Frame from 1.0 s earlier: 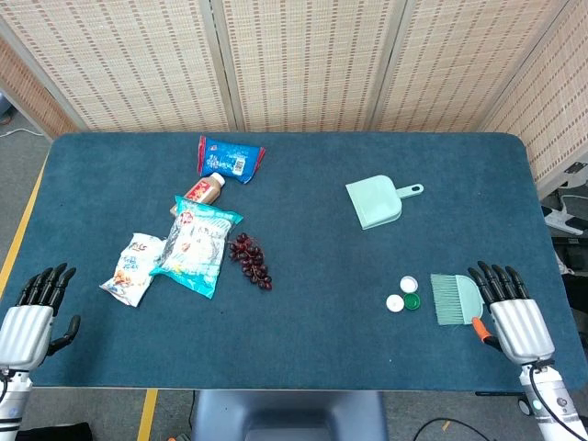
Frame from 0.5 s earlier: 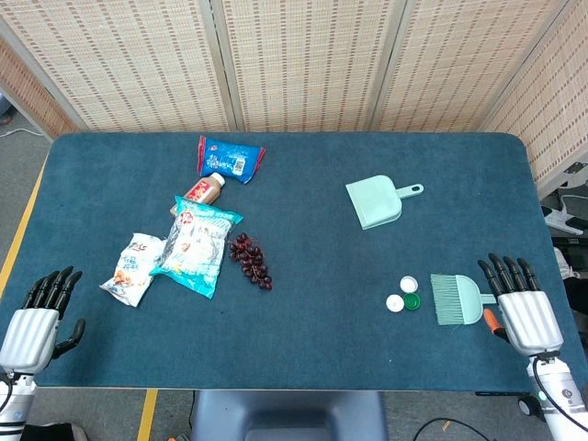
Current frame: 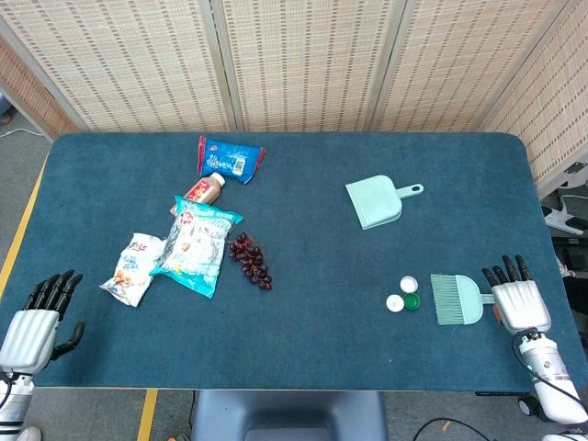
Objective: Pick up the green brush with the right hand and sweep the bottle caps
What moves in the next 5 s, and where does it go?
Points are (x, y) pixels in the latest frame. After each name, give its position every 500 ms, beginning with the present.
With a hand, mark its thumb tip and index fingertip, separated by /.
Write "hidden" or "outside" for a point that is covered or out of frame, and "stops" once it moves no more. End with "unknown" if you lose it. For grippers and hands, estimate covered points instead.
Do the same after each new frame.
green hand brush: (471, 300) (471, 300) (471, 300) (473, 300) (472, 299) (465, 292) (426, 291) (386, 301) (395, 297) (426, 280) (477, 263)
green bottle cap: (412, 301) (412, 301) (412, 301) (412, 301) (412, 301) (412, 301) hidden hidden hidden hidden (463, 304)
right robot hand: (495, 307)/(484, 270) (486, 311)/(478, 280) (492, 309)/(485, 283) (492, 309)/(487, 286) (492, 309)/(487, 286) (487, 300)/(481, 276) (454, 290)/(441, 269) (418, 286)/(419, 274) (424, 284)/(427, 270) (455, 266)/(454, 255) (505, 255)/(504, 242)

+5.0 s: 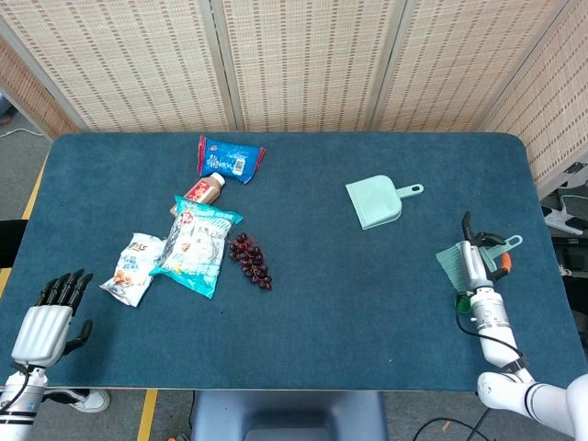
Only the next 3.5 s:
green hand brush: (477, 263) (483, 271) (458, 286) (469, 291) (491, 277) (522, 264) (462, 269) (402, 293)
green bottle cap: (463, 304) (463, 304) (463, 304) hidden hidden (495, 284) hidden (495, 284)
right robot hand: (505, 255)/(504, 242) (514, 261)/(517, 249) (493, 272)/(498, 260) (501, 277)/(502, 266) (521, 264)/(521, 254) (553, 252)/(555, 242) (484, 266)/(475, 249) (420, 289)/(409, 274)

